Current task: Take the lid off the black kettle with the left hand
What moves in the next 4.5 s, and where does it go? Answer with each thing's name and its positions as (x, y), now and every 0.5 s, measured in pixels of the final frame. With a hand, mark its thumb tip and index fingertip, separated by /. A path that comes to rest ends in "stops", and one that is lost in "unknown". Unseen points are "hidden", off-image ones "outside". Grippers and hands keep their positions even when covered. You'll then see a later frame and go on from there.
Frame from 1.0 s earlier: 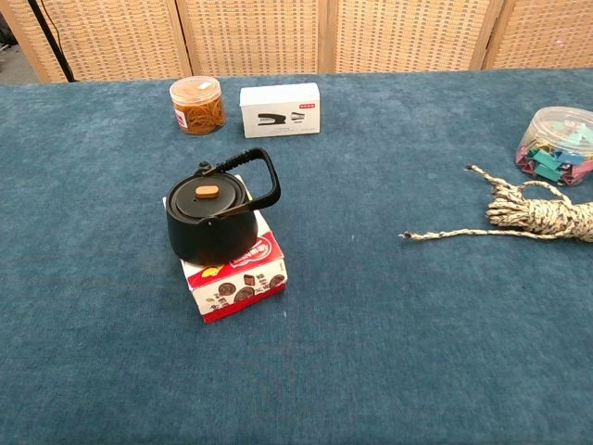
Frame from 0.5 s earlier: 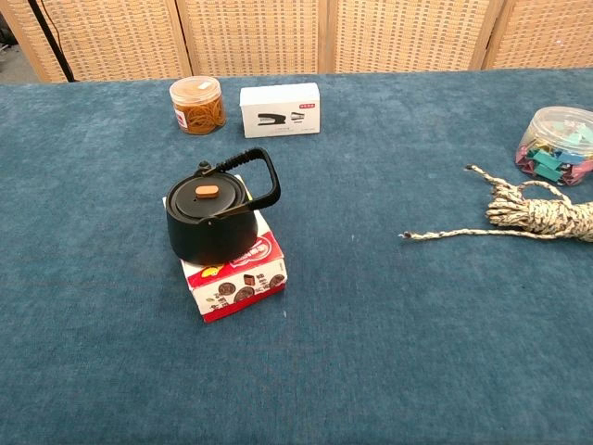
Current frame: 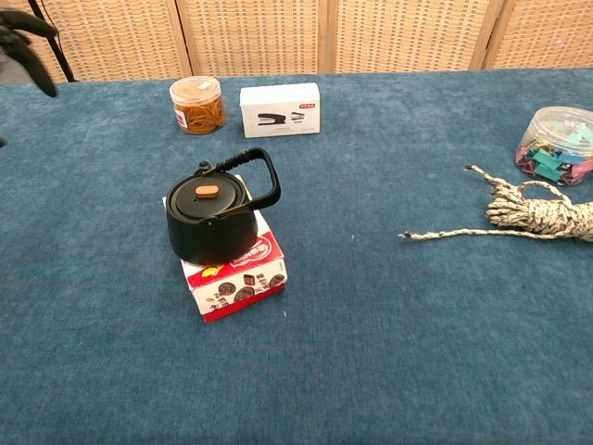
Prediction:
black kettle lid with orange knob: (207, 197) (207, 197) (207, 197) (207, 197) (207, 196) (198, 188) (153, 166) (124, 184) (126, 209) (126, 209)
left robot hand: (2, 143)/(53, 94) (176, 173)/(199, 149) (198, 190)/(214, 169) (195, 201)/(208, 180) (196, 204)/(207, 184) (187, 189)/(196, 175) (142, 162)/(150, 151) (111, 184)/(125, 155) (108, 214)/(132, 159) outside

